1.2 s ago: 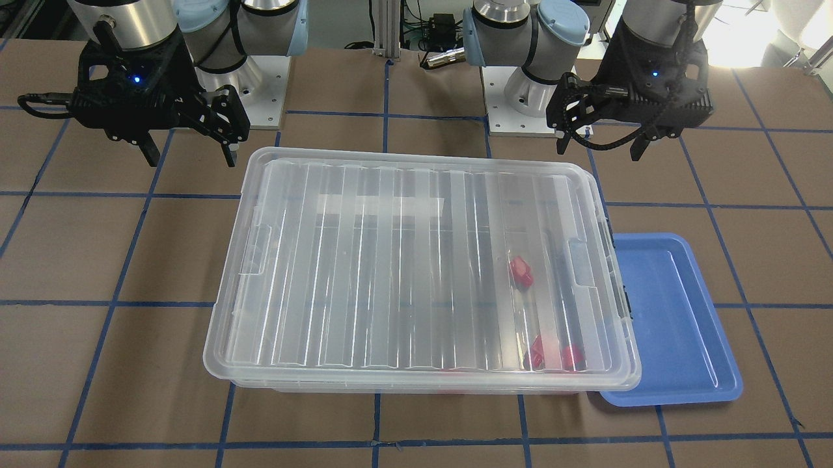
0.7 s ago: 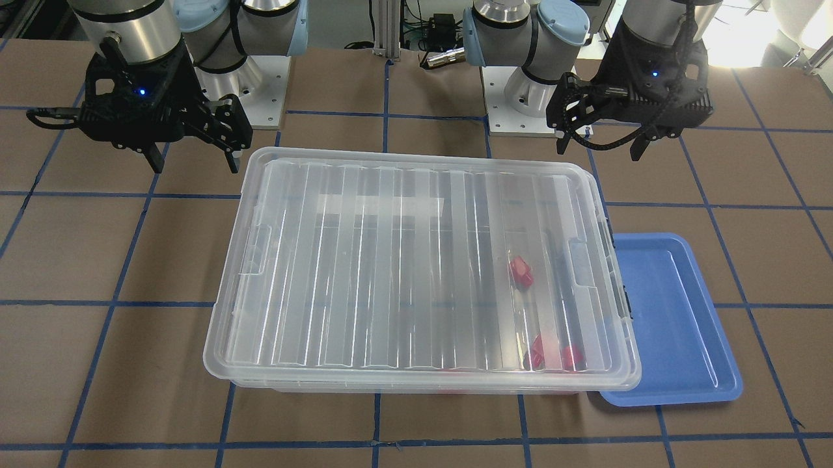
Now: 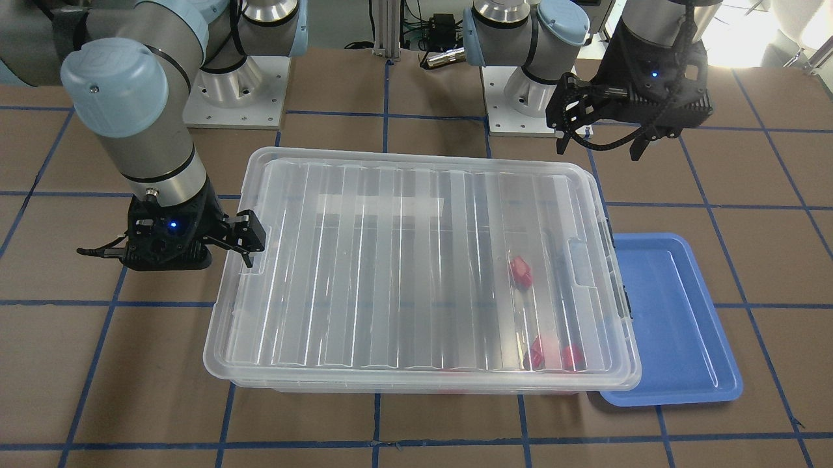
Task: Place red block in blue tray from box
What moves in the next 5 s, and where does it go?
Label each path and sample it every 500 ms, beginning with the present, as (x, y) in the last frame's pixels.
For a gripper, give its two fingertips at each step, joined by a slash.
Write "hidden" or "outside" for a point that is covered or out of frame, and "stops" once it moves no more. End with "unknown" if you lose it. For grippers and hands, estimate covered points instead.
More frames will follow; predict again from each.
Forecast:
clear plastic box lid: (423, 265) (392, 265) (361, 265) (330, 265) (315, 265) (300, 264) (288, 264) stops
robot's left gripper: (629, 157)/(562, 151) (629, 157)/(561, 151) (628, 157)/(561, 151) (628, 157)/(561, 151) (628, 156)/(561, 150) (628, 157)/(561, 151) (621, 171)/(555, 165) (584, 228)/(528, 220) (566, 238)/(516, 239) (551, 231)/(507, 242) (543, 239)/(503, 255)
robot's right gripper: (248, 261)/(186, 263) (249, 266)/(190, 270) (213, 270)/(153, 275) (152, 273)/(90, 276) (115, 272)/(52, 273) (104, 271)/(42, 272) (94, 254)/(29, 255) (113, 175)/(42, 172) (220, 175)/(152, 168) (231, 179)/(162, 173) (232, 179)/(163, 173)

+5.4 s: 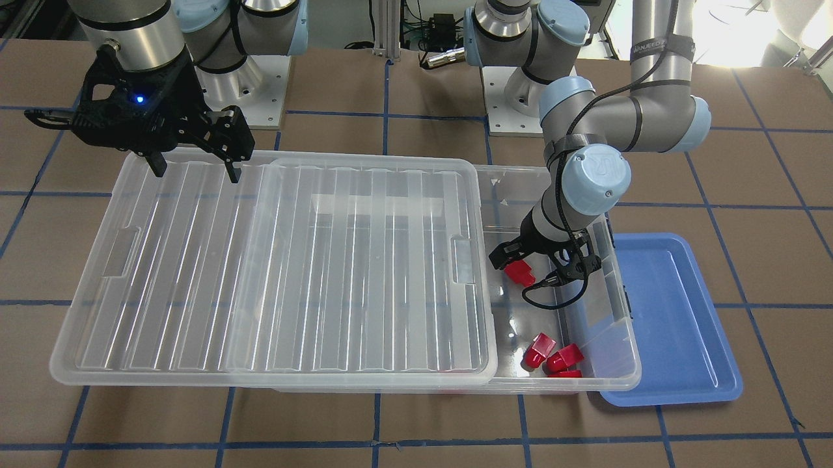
clear plastic box lid: (288, 264) (288, 264) (288, 264) (288, 264) (288, 264) (288, 264) (288, 264) (302, 264) (340, 265) (379, 266) (403, 267)
red block: (519, 272) (521, 274) (524, 276) (554, 274) (612, 267) (653, 267) (655, 283) (654, 293) (649, 294) (644, 296) (642, 296)
robot's left gripper: (539, 248)/(500, 265) (535, 255)/(497, 272) (527, 262)/(504, 272) (532, 264)/(518, 270) (583, 249)/(564, 253) (667, 258)/(649, 256) (663, 281)/(647, 279) (661, 289)/(644, 286) (712, 264)/(662, 257) (696, 223)/(636, 210) (634, 190)/(571, 179)
robot's right gripper: (234, 178)/(166, 172) (235, 177)/(167, 172) (235, 178)/(167, 172) (234, 178)/(167, 173) (214, 181)/(144, 180) (110, 187)/(34, 191) (43, 206)/outside (77, 237)/(19, 240) (114, 244)/(59, 244) (175, 251)/(120, 250) (229, 255)/(171, 256)

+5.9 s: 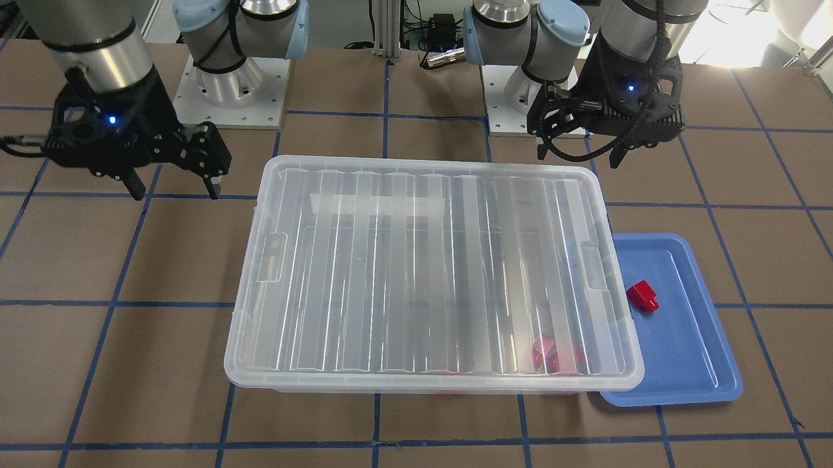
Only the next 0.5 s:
robot's right gripper: (215, 199)/(147, 200) (239, 160)/(169, 161)

